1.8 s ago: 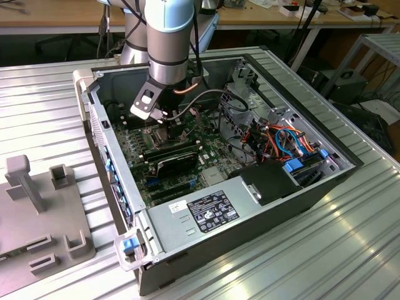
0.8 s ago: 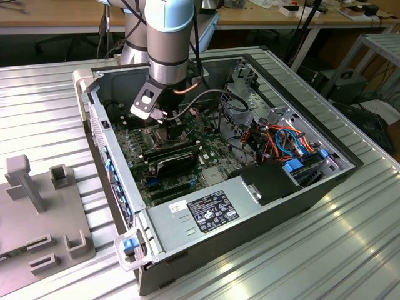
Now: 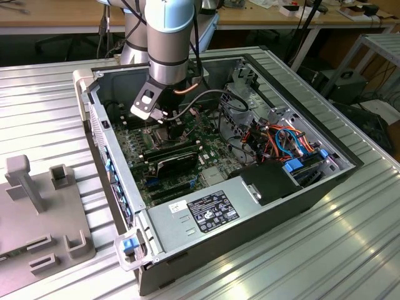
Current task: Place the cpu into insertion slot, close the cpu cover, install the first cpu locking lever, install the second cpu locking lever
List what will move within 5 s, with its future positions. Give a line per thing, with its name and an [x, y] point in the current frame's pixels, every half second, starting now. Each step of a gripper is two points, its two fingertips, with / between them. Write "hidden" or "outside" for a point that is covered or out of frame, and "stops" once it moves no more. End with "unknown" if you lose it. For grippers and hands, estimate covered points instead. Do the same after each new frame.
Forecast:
gripper: [172, 139]/[164, 126] [172, 139]/[164, 125] [172, 138]/[164, 124] [172, 136]/[164, 122] [171, 135]/[163, 121] [169, 132]/[165, 125] [167, 129]/[167, 129] stops

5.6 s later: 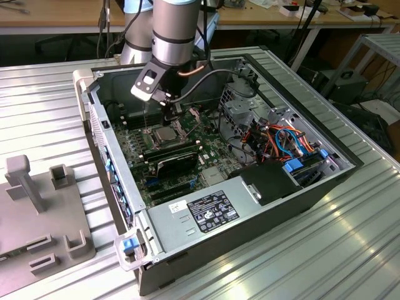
gripper: [167, 123]/[167, 123] [167, 119]/[167, 119] [168, 116]/[168, 116] [168, 116]/[168, 116] [171, 115]/[171, 115] [172, 115]/[172, 115] [172, 115]/[172, 115] [173, 112]/[173, 112] [176, 111]/[176, 111] [185, 109]/[185, 109] [191, 109]/[191, 108]

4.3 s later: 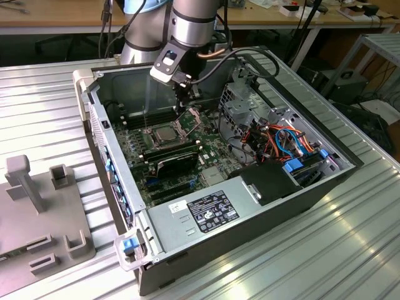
gripper: [181, 110]/[181, 110] [188, 109]/[188, 109] [196, 108]/[196, 108] [202, 107]/[202, 106] [204, 108]/[204, 108] [203, 110]/[203, 110] [201, 112]/[200, 111] [199, 112]/[198, 112] [197, 112]/[196, 111] [194, 112]/[194, 111] [191, 112]/[191, 111]

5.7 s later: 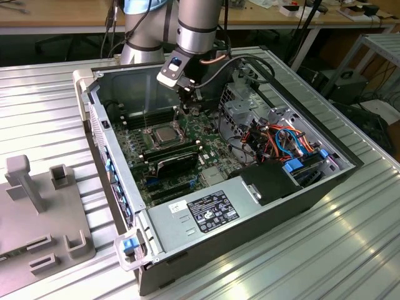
metal CPU socket cover: [179, 121] [171, 128] [166, 133] stops
gripper: [185, 112]/[185, 111] [181, 112]/[181, 112] [178, 112]/[178, 112] [175, 113]/[175, 112] [173, 114]/[173, 114] [169, 117]/[169, 117] [168, 117]/[168, 117] [166, 118]/[166, 118] stops

